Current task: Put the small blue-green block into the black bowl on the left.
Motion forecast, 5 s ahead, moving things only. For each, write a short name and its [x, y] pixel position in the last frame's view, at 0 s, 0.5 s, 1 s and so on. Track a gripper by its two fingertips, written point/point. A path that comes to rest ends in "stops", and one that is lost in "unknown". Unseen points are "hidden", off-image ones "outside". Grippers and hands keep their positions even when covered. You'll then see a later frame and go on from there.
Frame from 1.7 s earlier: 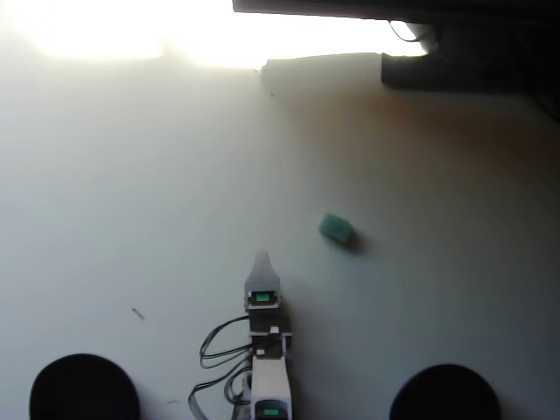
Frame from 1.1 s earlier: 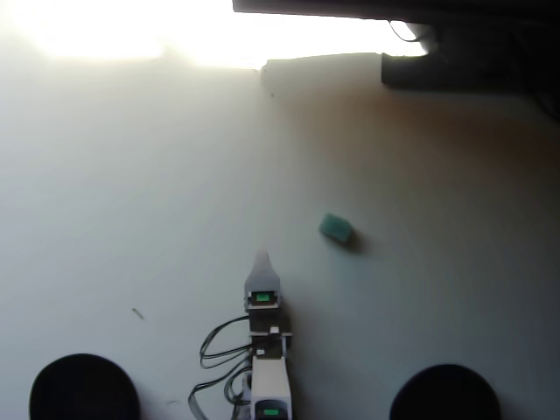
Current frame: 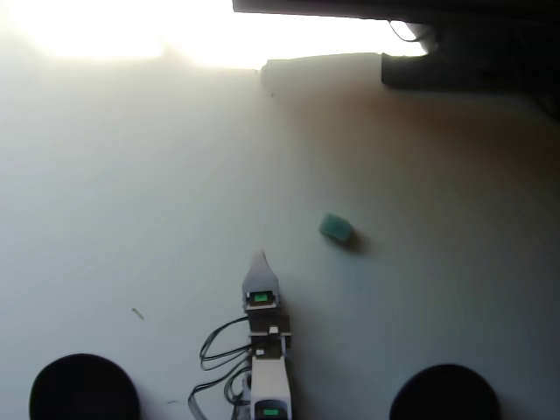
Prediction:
small blue-green block: [336, 228] [336, 228] [336, 228] [336, 228] hidden [329, 231] hidden hidden hidden hidden [84, 399]
gripper: [259, 244]/[260, 272] [278, 240]/[275, 273] [302, 206]/[295, 241] [332, 209]/[319, 241] [330, 221]/[320, 246] [318, 233]/[315, 241] [245, 252]/[245, 261] [193, 320]/[198, 328] [147, 364]/[155, 370] [112, 411]/[121, 414] [93, 398]/[110, 404]

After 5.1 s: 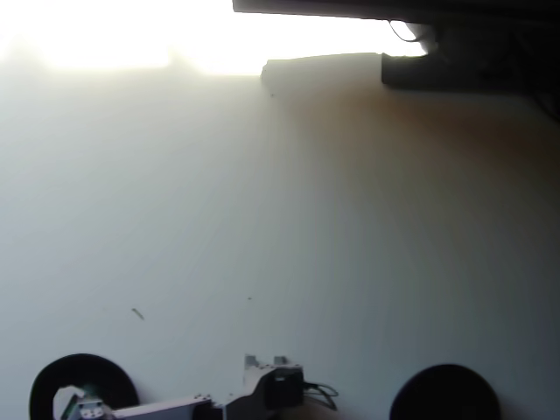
small blue-green block: [84, 399] [77, 409] [73, 415] stops
gripper: [90, 395]/[110, 402] [136, 332]/[153, 345] [183, 281]/[193, 299] [248, 269]/[250, 289] [268, 244]/[268, 265] [260, 241]/[261, 261] [261, 237]/[262, 265] stops

